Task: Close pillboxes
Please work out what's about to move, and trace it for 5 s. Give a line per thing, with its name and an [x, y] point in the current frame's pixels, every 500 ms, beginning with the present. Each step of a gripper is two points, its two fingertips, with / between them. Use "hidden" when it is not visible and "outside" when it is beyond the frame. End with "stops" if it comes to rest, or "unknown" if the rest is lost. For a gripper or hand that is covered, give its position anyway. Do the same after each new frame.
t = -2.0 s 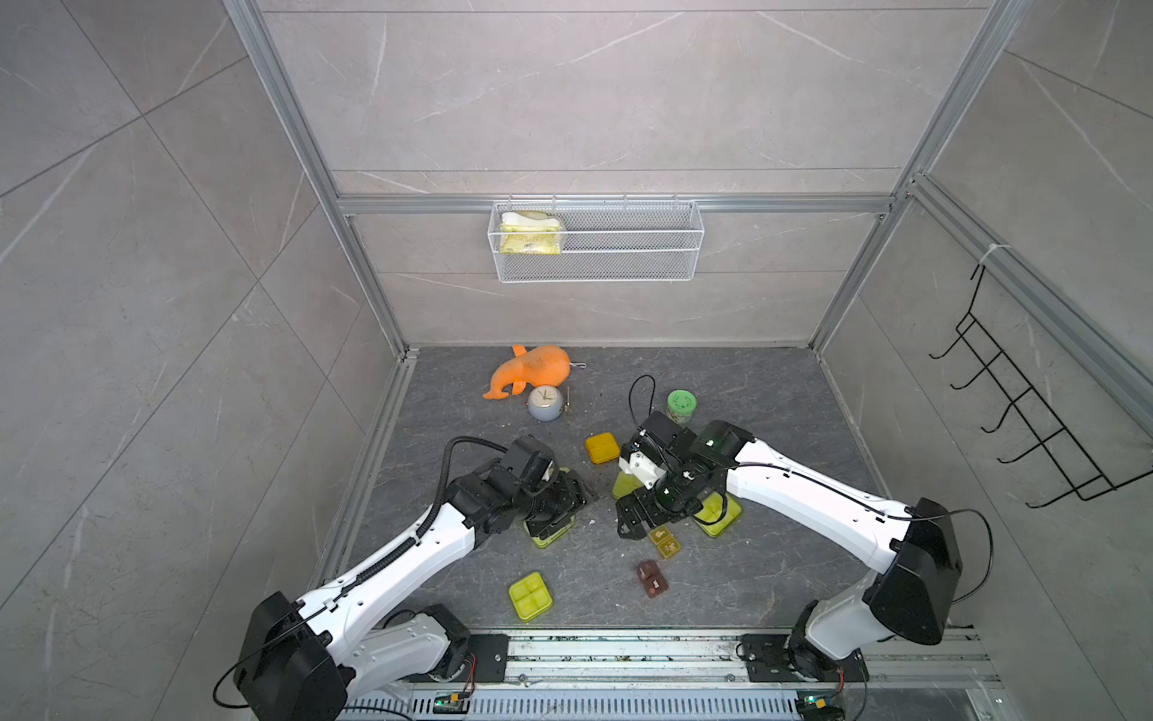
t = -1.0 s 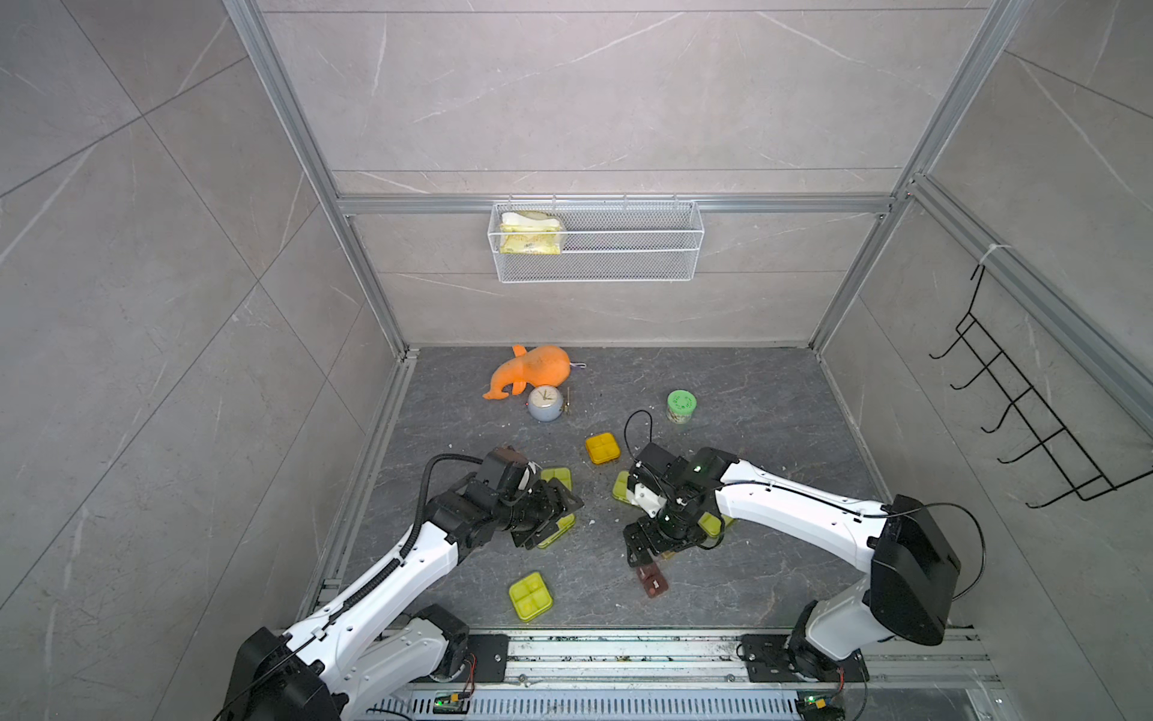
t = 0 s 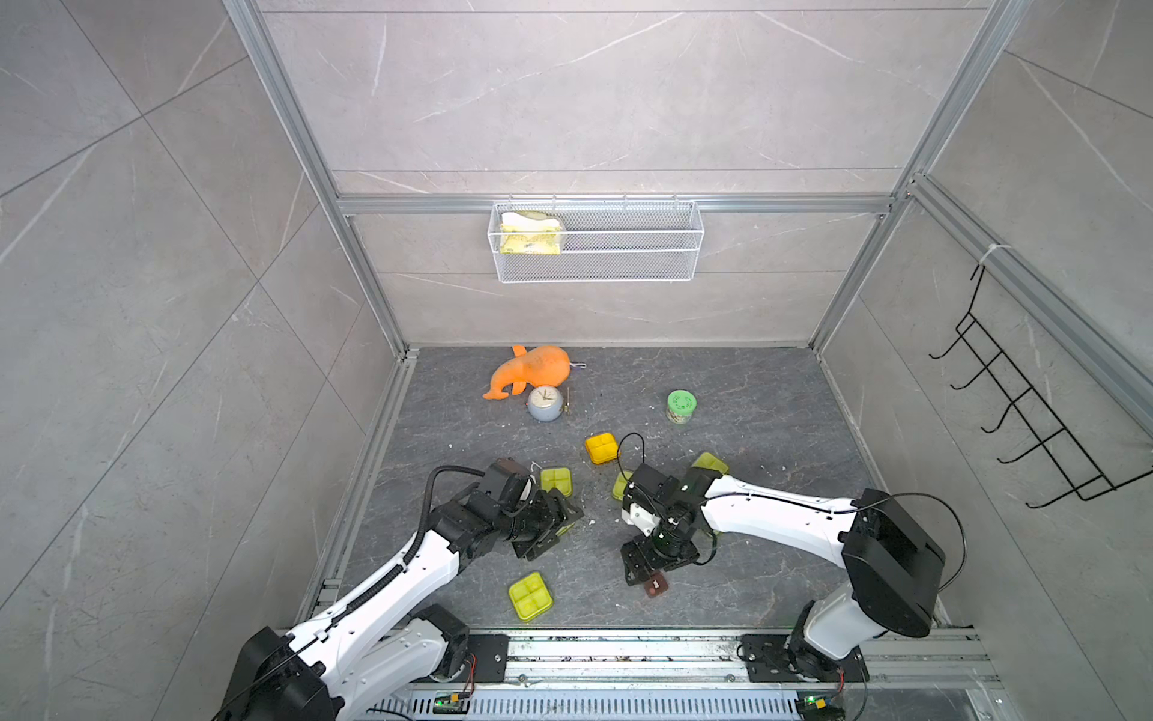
robot's left gripper: [560, 538]/[582, 514] [563, 545]/[587, 522] [577, 556]/[603, 535] [581, 556]/[607, 536] stops

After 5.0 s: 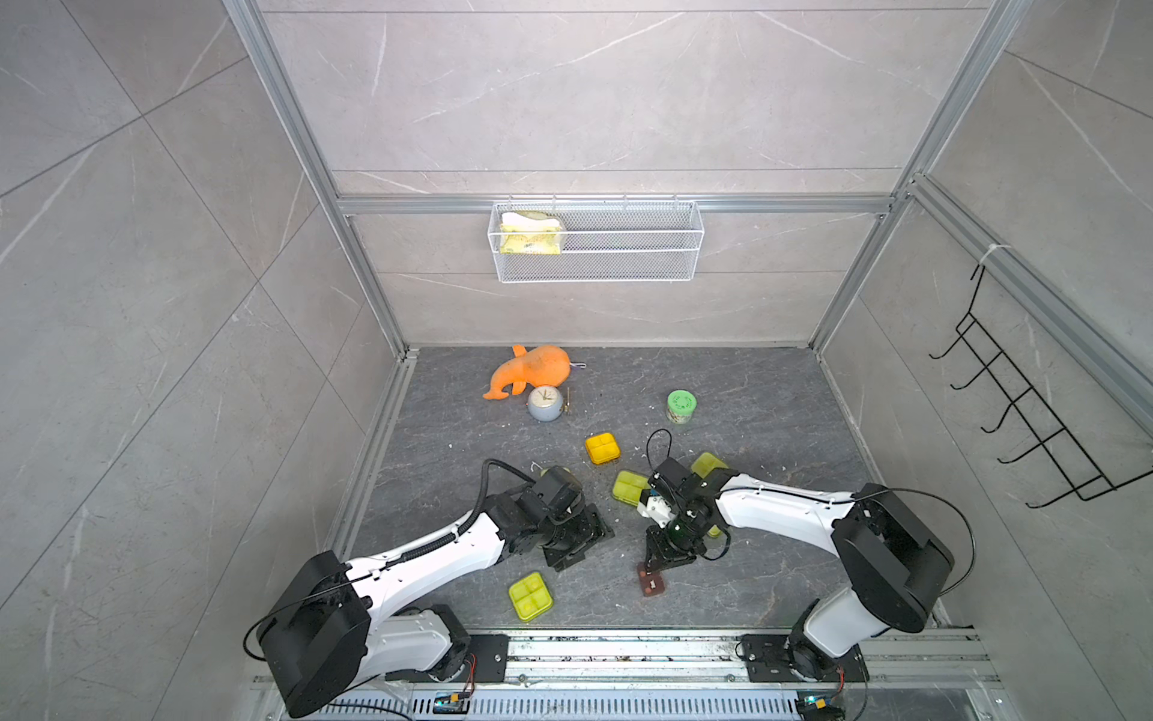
robot's left gripper: [585, 555]/[613, 535] [586, 554]/[614, 533] [585, 550]/[613, 530] [575, 555]/[603, 534] [539, 553]/[570, 531] [511, 534]/[552, 517] [499, 508]/[540, 500] [471, 482]/[509, 473] [444, 474]/[479, 462] [435, 470]/[470, 461] [445, 453]/[477, 449]
robot's right gripper: [647, 570]/[659, 568] [646, 570]/[659, 568] [647, 564]/[665, 561] [645, 559]/[666, 554] [641, 557]/[673, 552] [638, 532]/[682, 528] [652, 484]/[697, 476] [684, 451]/[731, 434] [726, 443]/[770, 441] [723, 439]/[764, 438] [724, 434]/[764, 432]

